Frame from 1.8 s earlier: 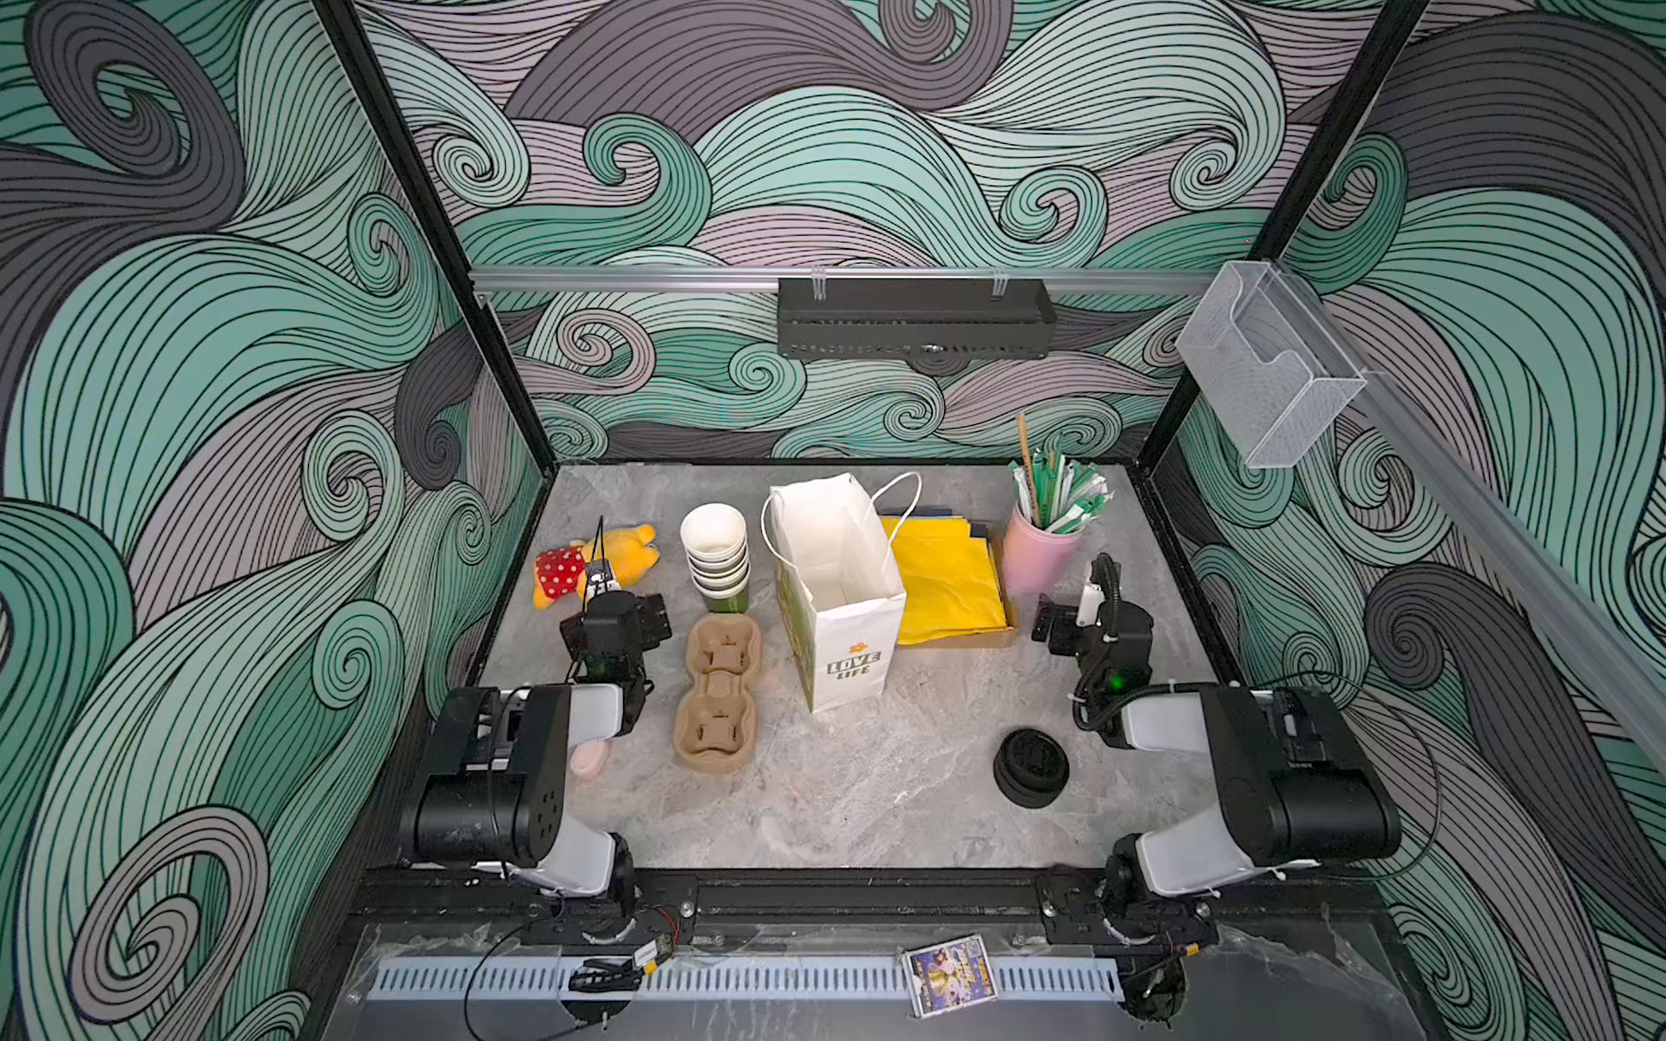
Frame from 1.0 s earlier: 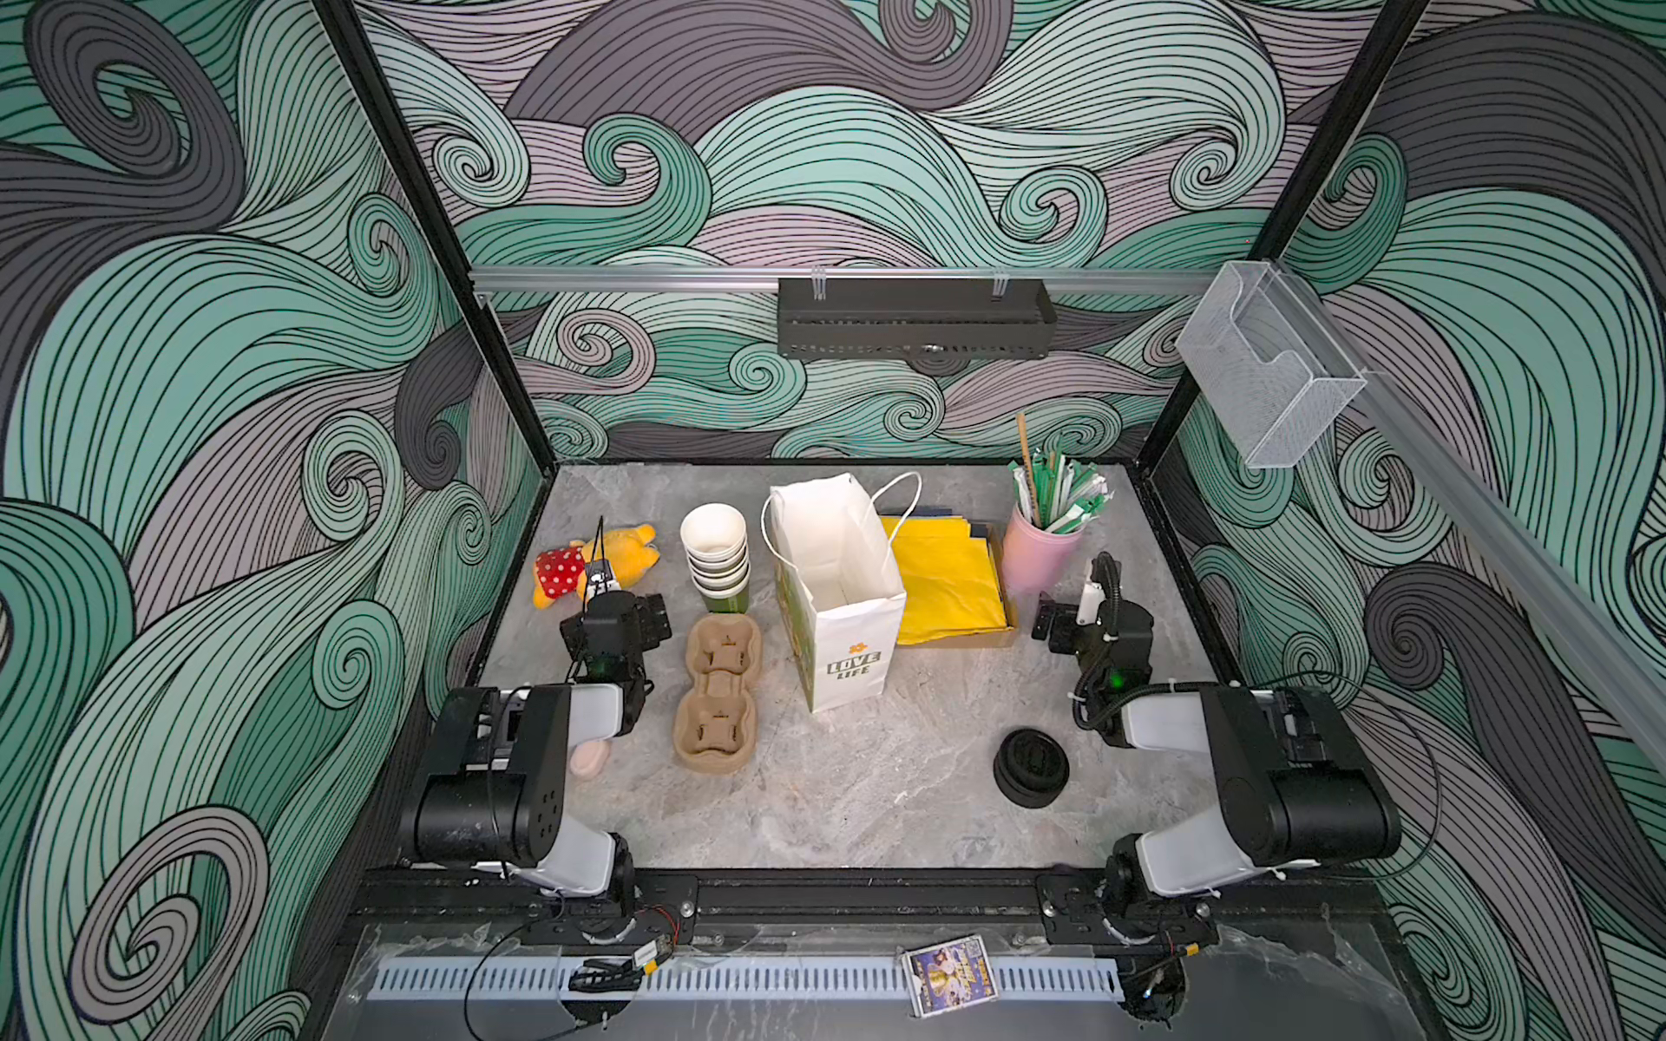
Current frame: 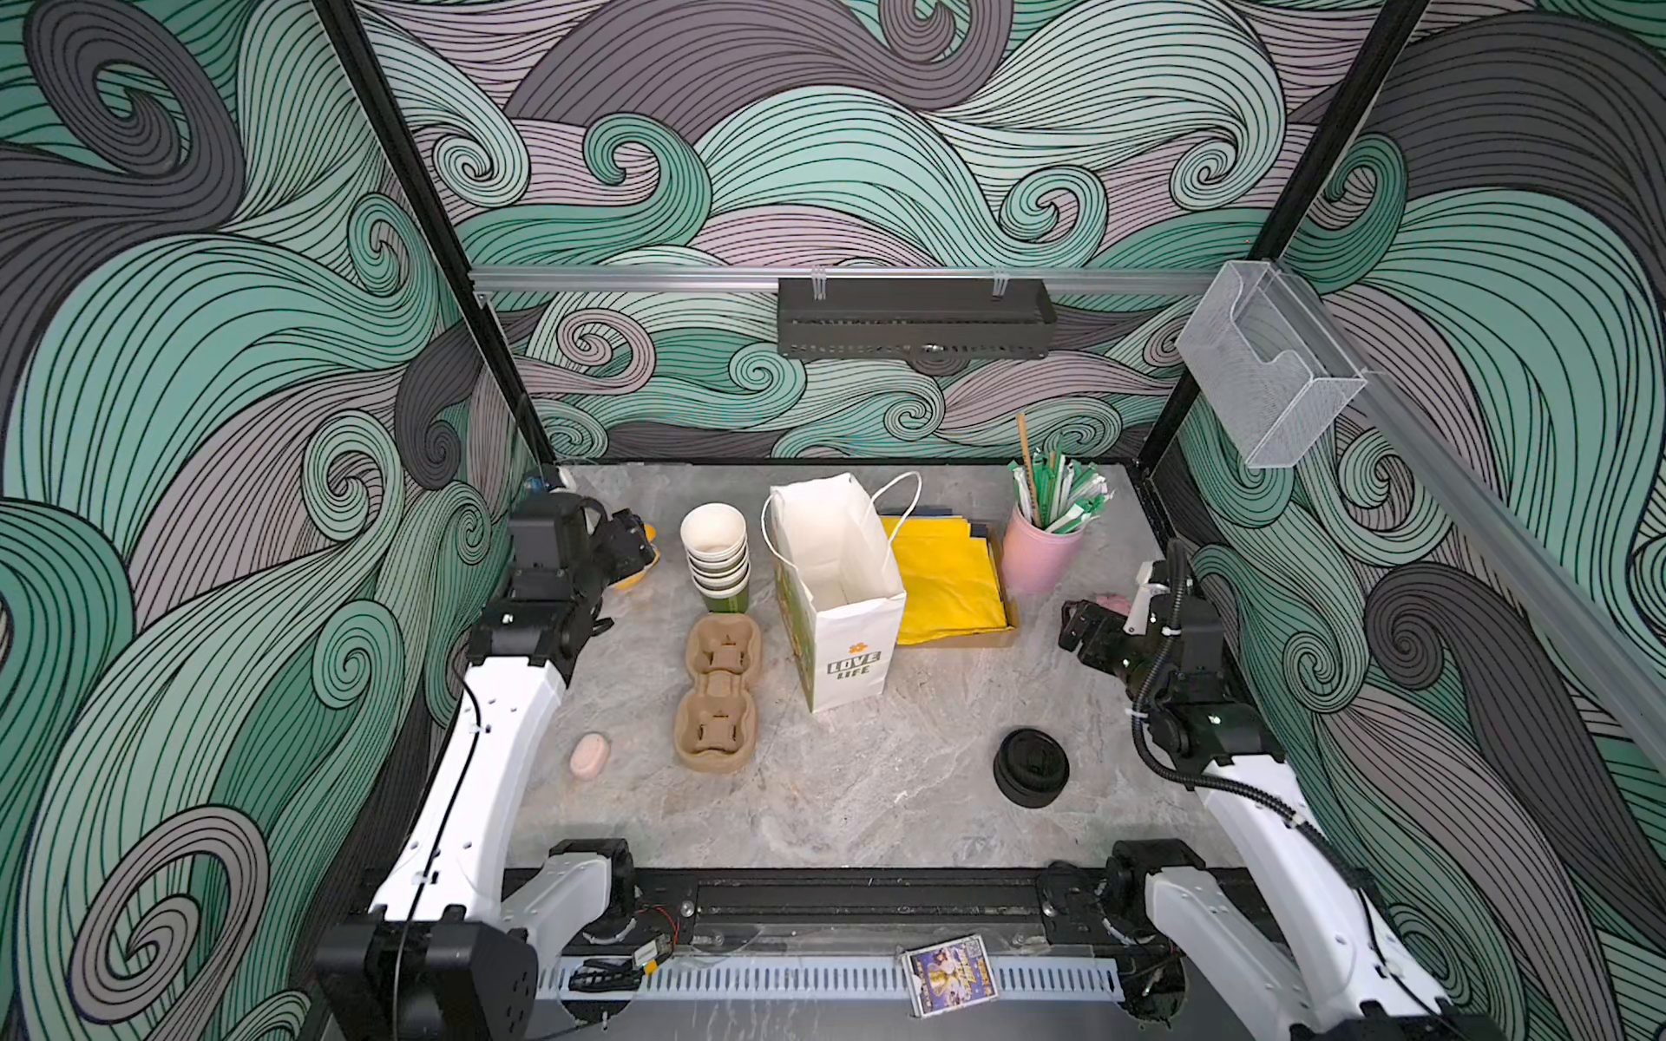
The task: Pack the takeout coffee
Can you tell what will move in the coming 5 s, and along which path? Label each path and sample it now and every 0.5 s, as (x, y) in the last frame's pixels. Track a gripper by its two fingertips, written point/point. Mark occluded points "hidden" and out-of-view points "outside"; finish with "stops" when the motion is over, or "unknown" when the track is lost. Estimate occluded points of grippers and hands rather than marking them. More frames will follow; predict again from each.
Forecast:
brown paper cup: (716, 547) (716, 547) (716, 547) (716, 547) (717, 545) (718, 541) (715, 527) (713, 512) (705, 497) (695, 617) (786, 725)
robot's left gripper: (591, 543)/(639, 521) (654, 528)/(688, 522) (667, 522)/(689, 521) (674, 526)/(687, 525) (681, 526)/(683, 526) (682, 521)/(684, 521) (676, 509)/(678, 509) (673, 497)/(675, 496) (663, 486)/(665, 485) (649, 606)/(651, 605) (739, 744)/(742, 744)
robot's right gripper: (1064, 606)/(1122, 628) (1063, 632)/(1116, 658) (1064, 635)/(1116, 661) (1064, 634)/(1114, 661) (1064, 632)/(1114, 661) (1066, 631)/(1116, 659) (1068, 633)/(1118, 662) (1070, 633)/(1120, 662) (1072, 633)/(1123, 662) (1077, 635)/(1130, 663) (1083, 638)/(1138, 666)

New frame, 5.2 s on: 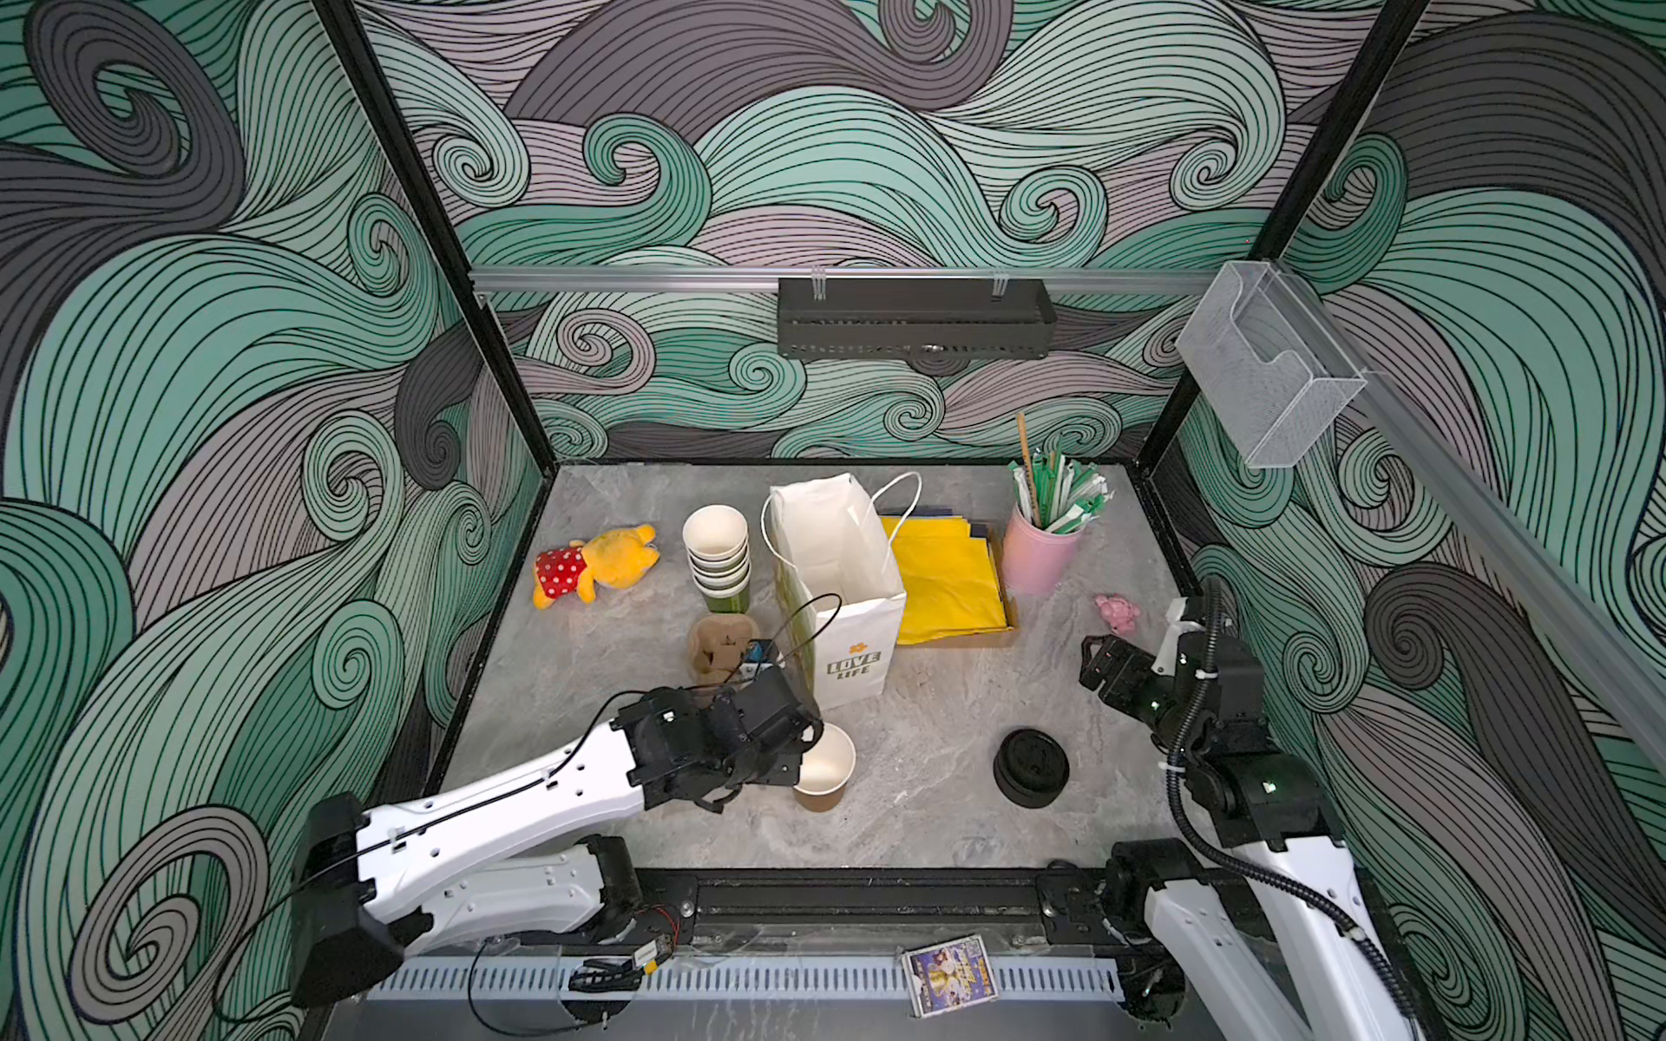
brown paper cup: (823, 768) (864, 768) stops
black cup lid: (1031, 763) (1031, 763) (1031, 763) (1031, 763) (1031, 763) (1031, 763) (1024, 754) (1017, 745) (963, 749) (896, 762) (872, 765)
robot's left gripper: (782, 747)/(784, 747) (825, 749)/(827, 750) (819, 751)/(847, 755) (787, 736)/(830, 743) (725, 713)/(766, 710) (730, 712)/(772, 708) (731, 713)/(774, 710) (729, 712)/(773, 708) (725, 717)/(765, 702) (726, 735)/(761, 716) (727, 736)/(762, 718)
robot's right gripper: (1084, 641)/(1140, 669) (1087, 644)/(1144, 672) (1089, 645)/(1150, 674) (1038, 681)/(1105, 697) (1014, 739)/(1088, 754) (1010, 748)/(1071, 767) (1012, 750)/(1065, 770) (1016, 745)/(1068, 763) (941, 755)/(986, 739) (862, 783)/(898, 745) (852, 786)/(887, 745)

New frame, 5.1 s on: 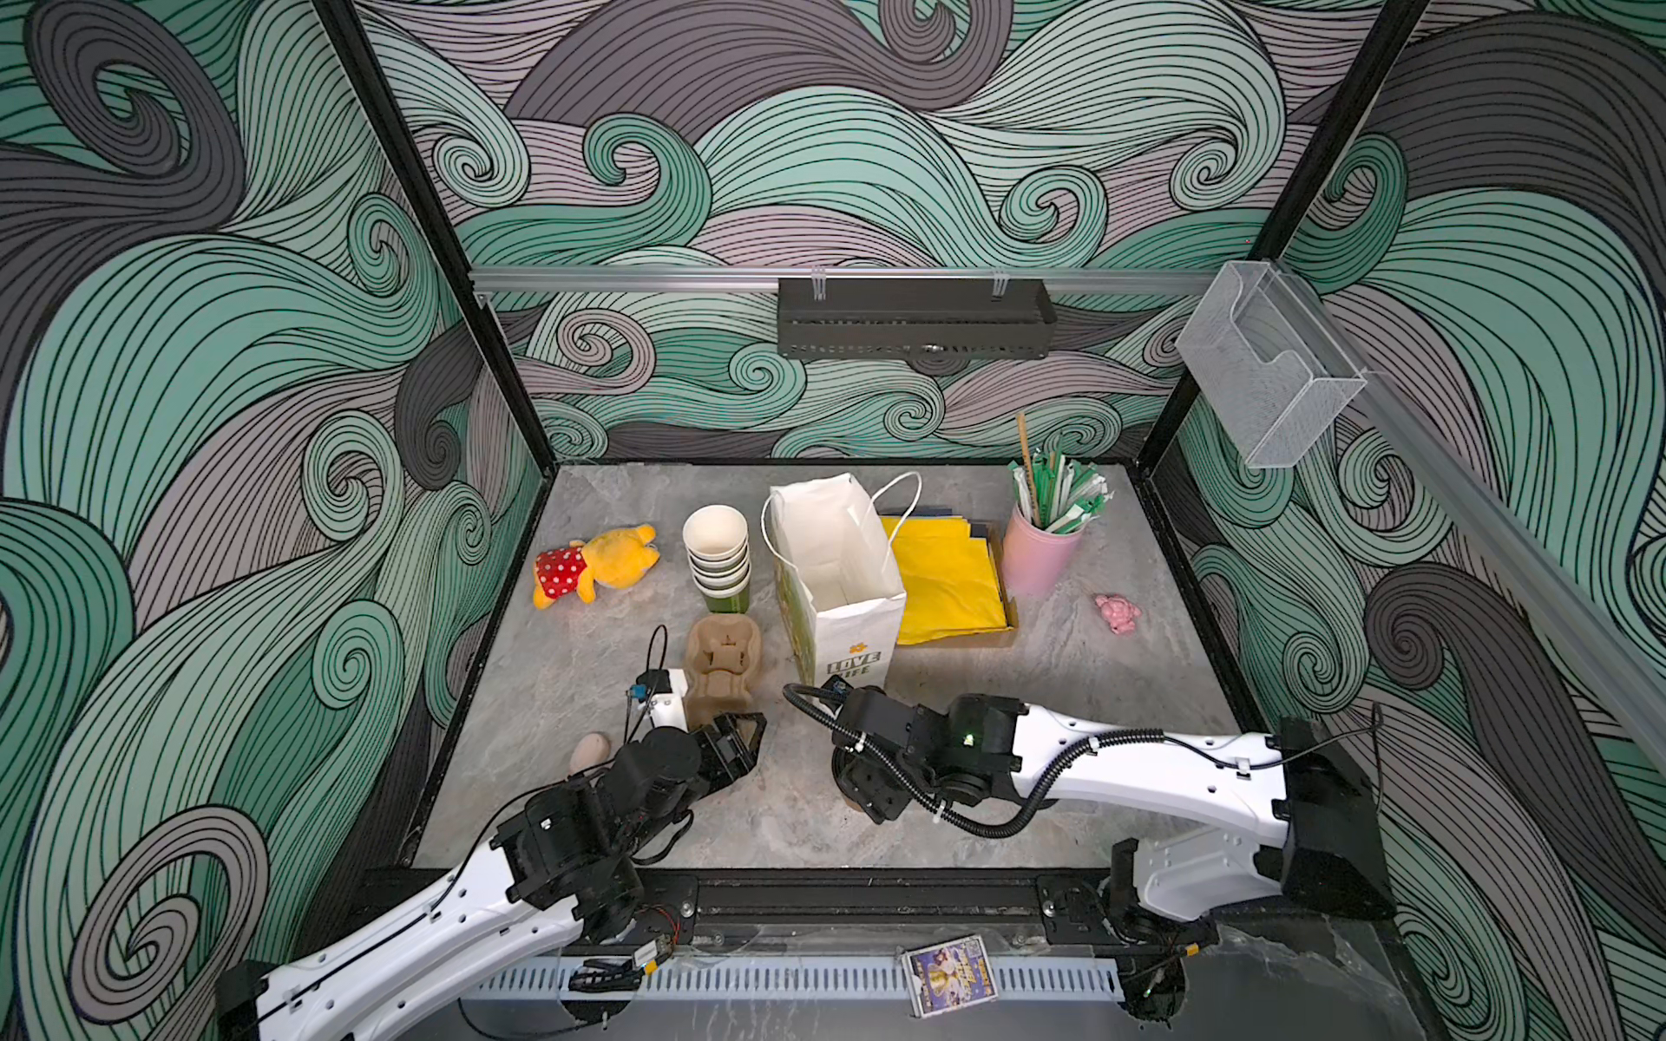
robot's left gripper: (727, 737)/(763, 718) (741, 744)/(778, 727) (785, 770)/(820, 754) (807, 779)/(838, 765) (814, 770)/(838, 758) (827, 767)/(850, 757) stops
robot's right gripper: (850, 786)/(886, 745) (849, 785)/(883, 746) (846, 786)/(877, 745) (844, 788)/(873, 744) (842, 795)/(875, 744) (846, 795)/(884, 737) (915, 748)/(950, 736) (898, 773)/(920, 771) (900, 776)/(916, 775) (899, 777)/(909, 777) (902, 764)/(915, 764)

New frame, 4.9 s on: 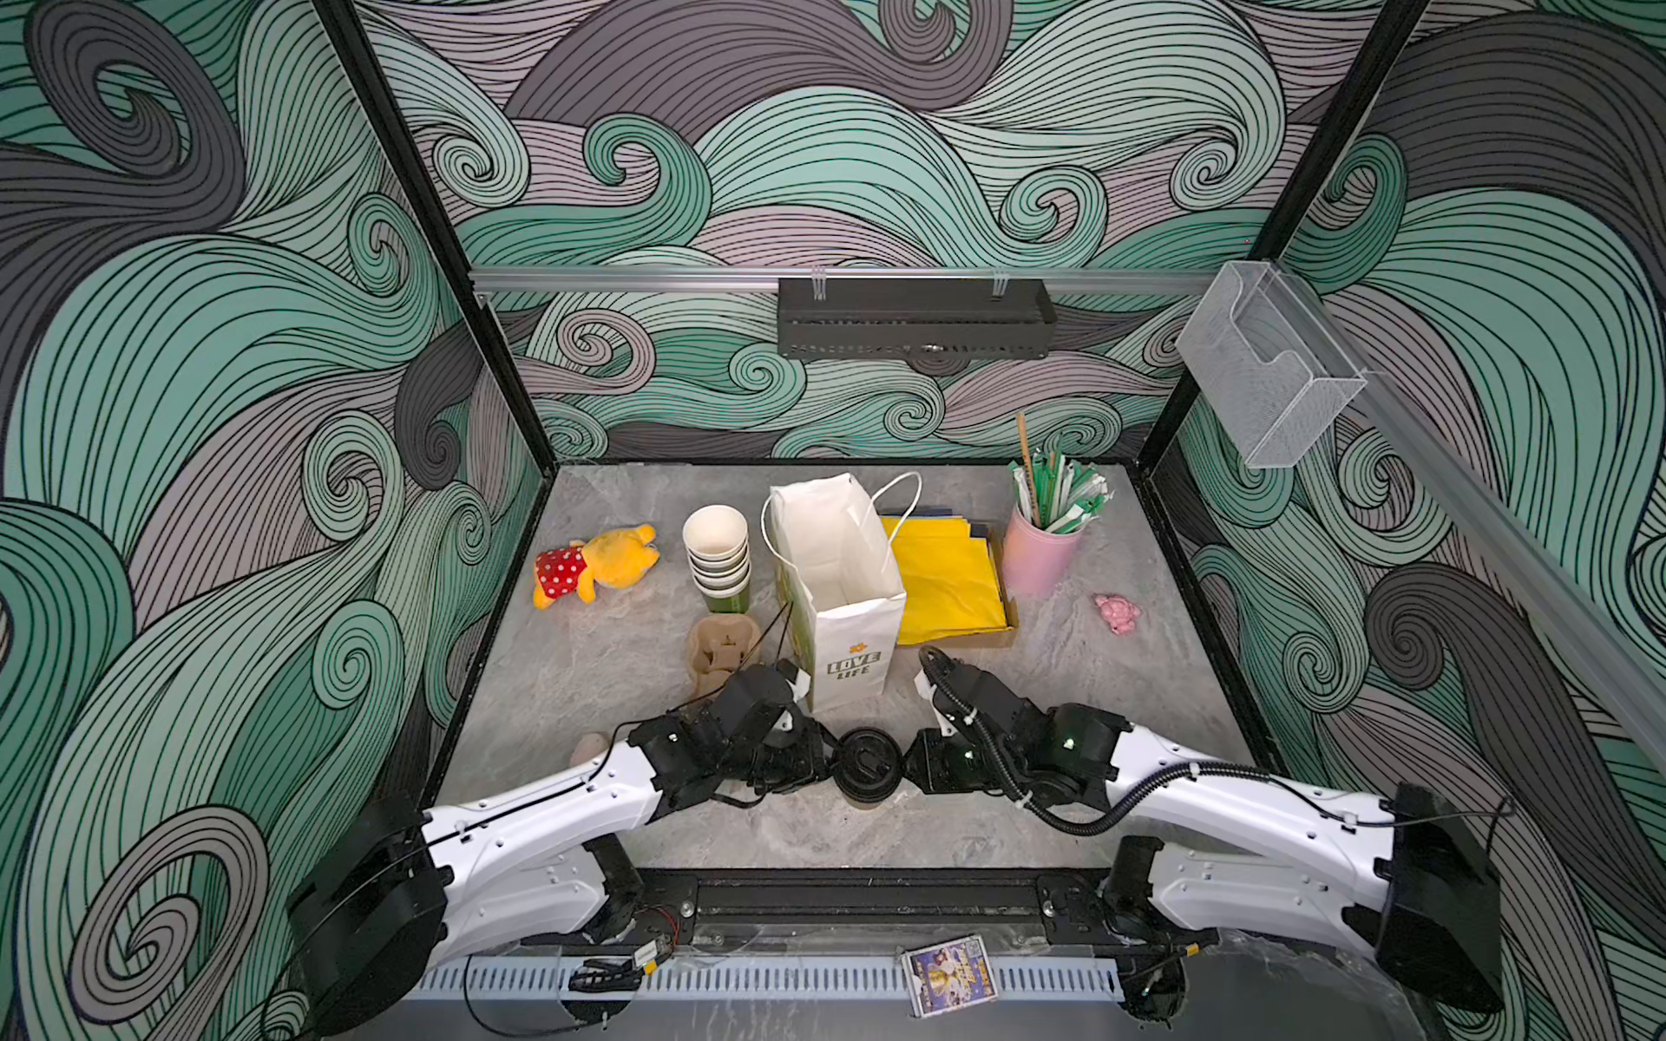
robot's right gripper: (898, 770)/(909, 770) (894, 747)/(904, 748) (892, 739)/(893, 739) (886, 747)/(926, 750) (876, 761)/(903, 765) stops

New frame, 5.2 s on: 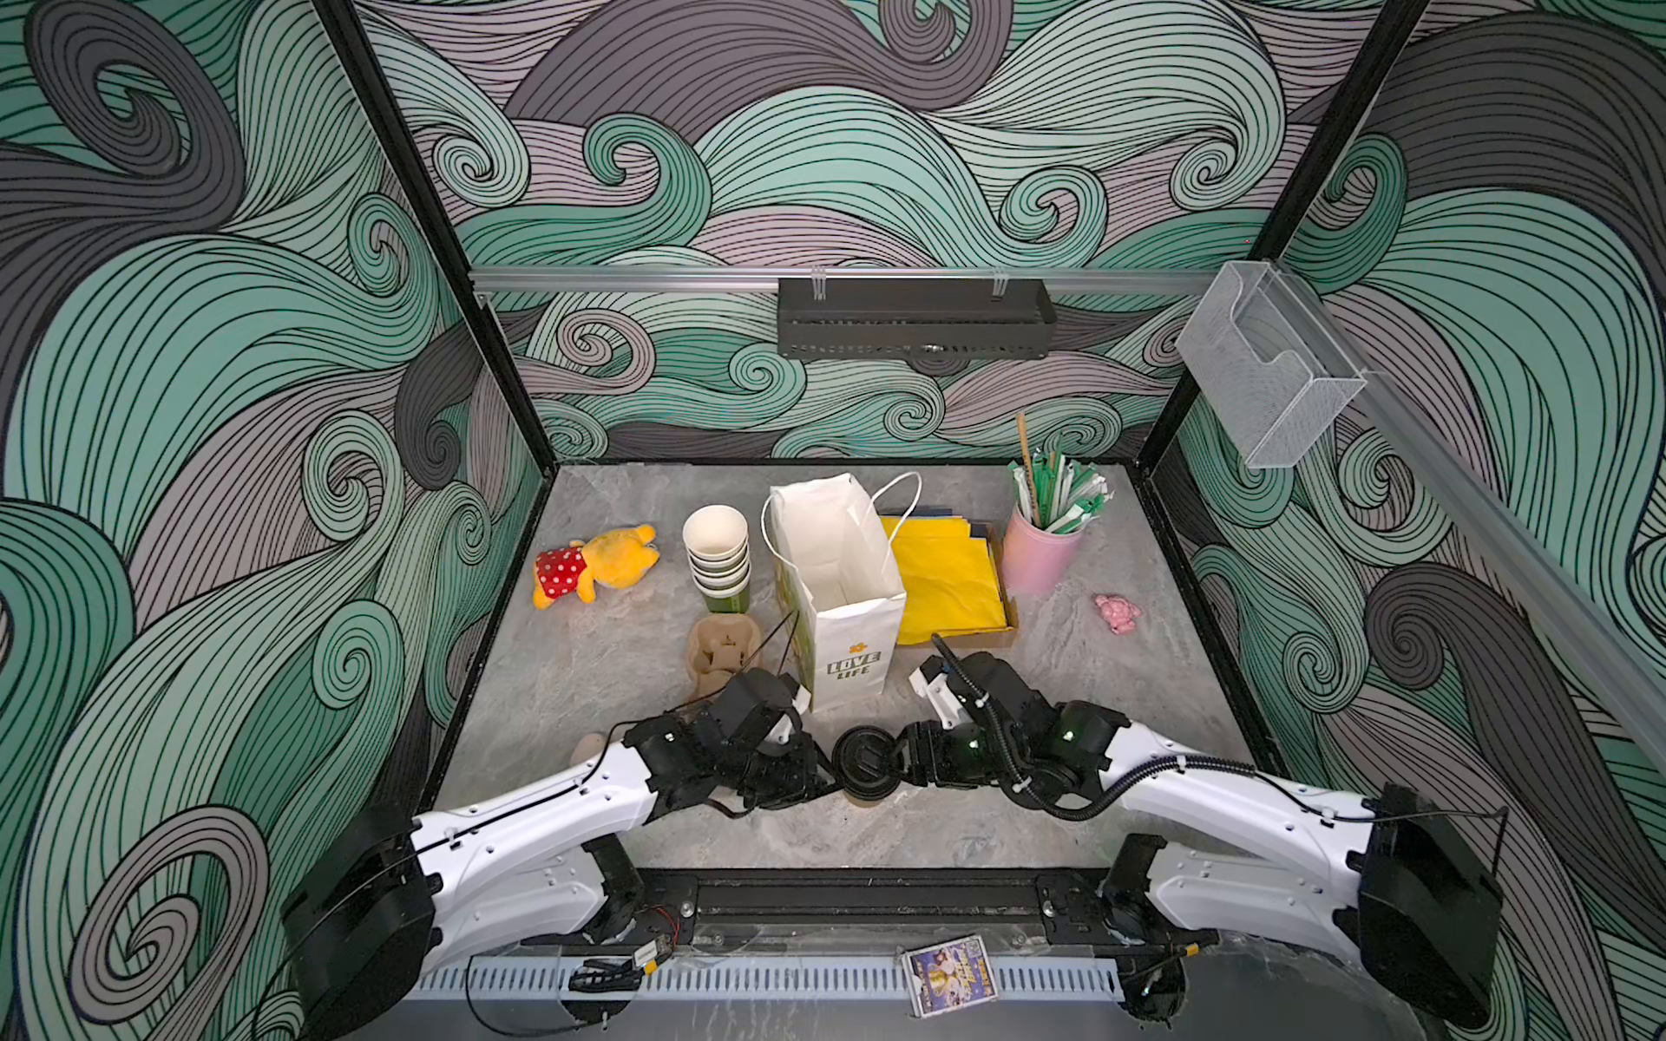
brown paper cup: (867, 770) (867, 770) hidden hidden hidden hidden hidden (1007, 686) (1065, 664) stops
black cup lid: (867, 763) (867, 763) hidden hidden hidden hidden (932, 727) (1011, 676) (1073, 653) (1065, 643) (1065, 640)
robot's left gripper: (826, 789)/(842, 784) (820, 773)/(847, 765) (797, 752)/(829, 742) (731, 732)/(765, 712) stops
robot's right gripper: (879, 768)/(908, 771) (876, 766)/(908, 770) (878, 752)/(922, 745) (842, 780)/(895, 741) (844, 783)/(891, 746) (848, 777)/(889, 746) (911, 745)/(955, 727) (1005, 673)/(1051, 673) (1053, 650)/(1097, 658) (1045, 639)/(1088, 645) (1040, 638)/(1095, 644)

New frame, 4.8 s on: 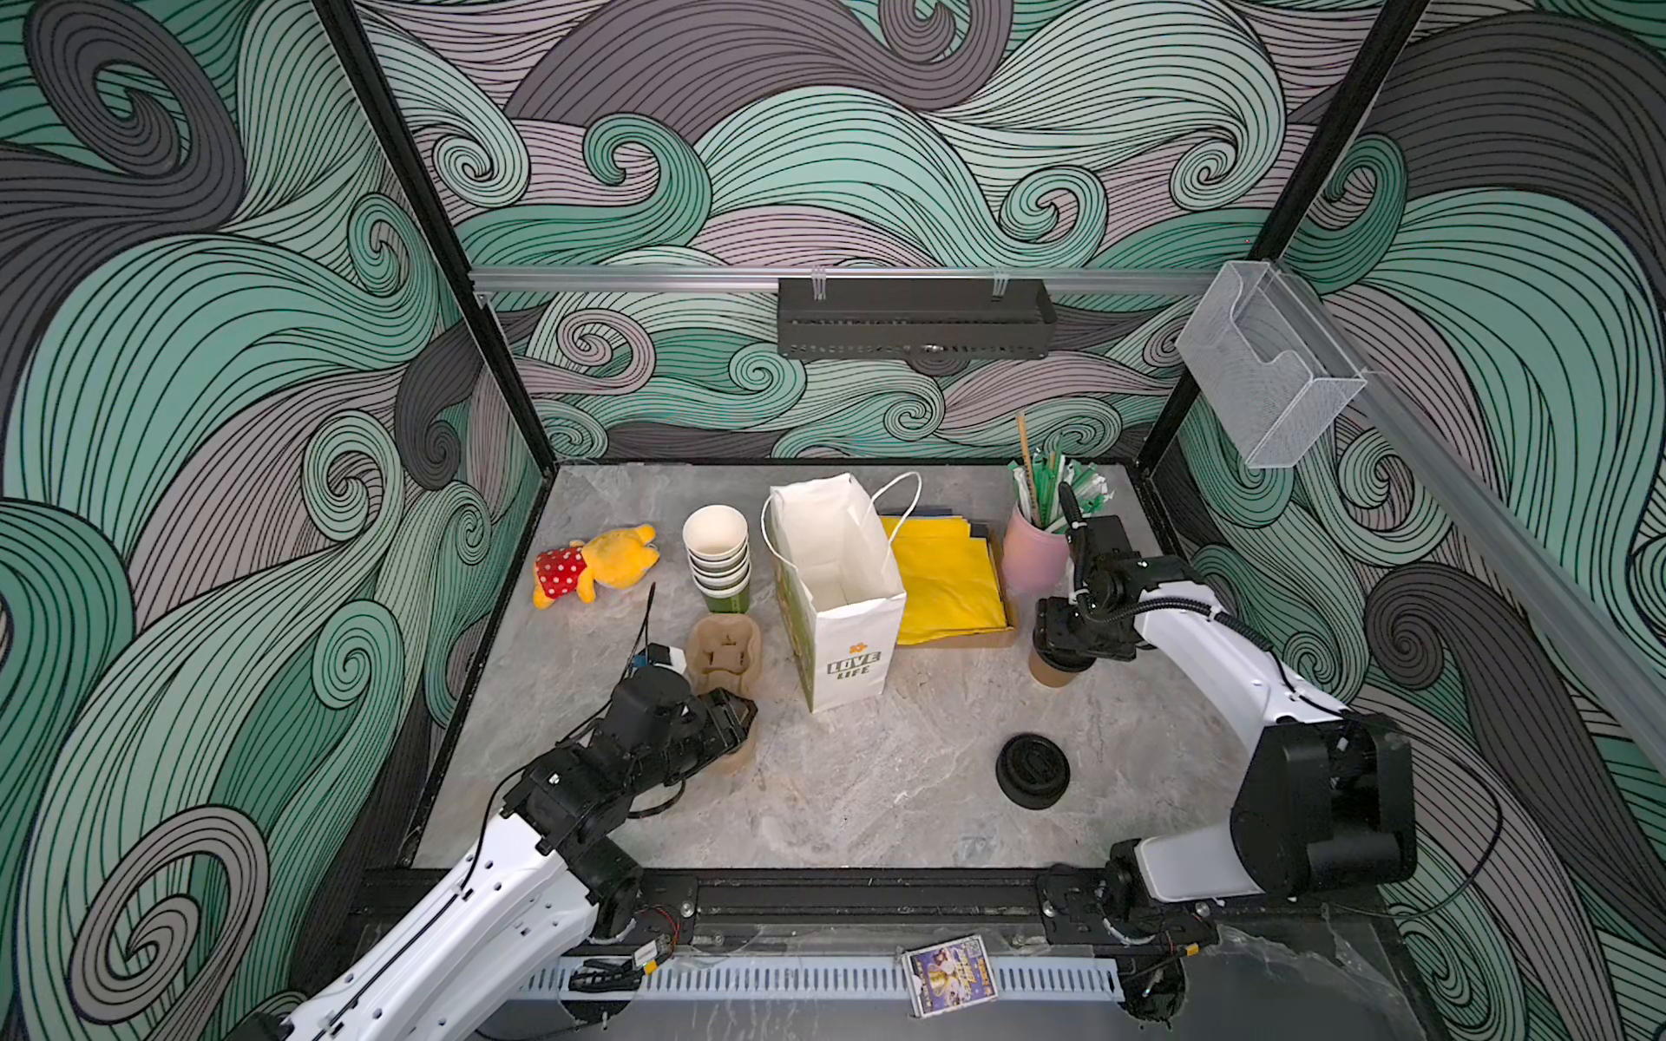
green paper cup: (719, 552) (719, 552) (719, 552) (719, 552) (719, 552) (719, 550) (720, 540) (720, 529) stops
robot's left gripper: (723, 728)/(754, 707) (723, 728)/(754, 707) (687, 704)/(726, 684) (662, 551)/(710, 541) (661, 526)/(690, 520) (678, 528)/(691, 526) (686, 523)/(688, 523) (685, 512)/(687, 511) (681, 509)/(683, 508) (680, 503)/(682, 502) (685, 515)/(687, 515)
robot's right gripper: (1040, 640)/(1093, 646) (1041, 633)/(1096, 639) (1017, 606)/(1066, 606) (1001, 665)/(1045, 661) stops

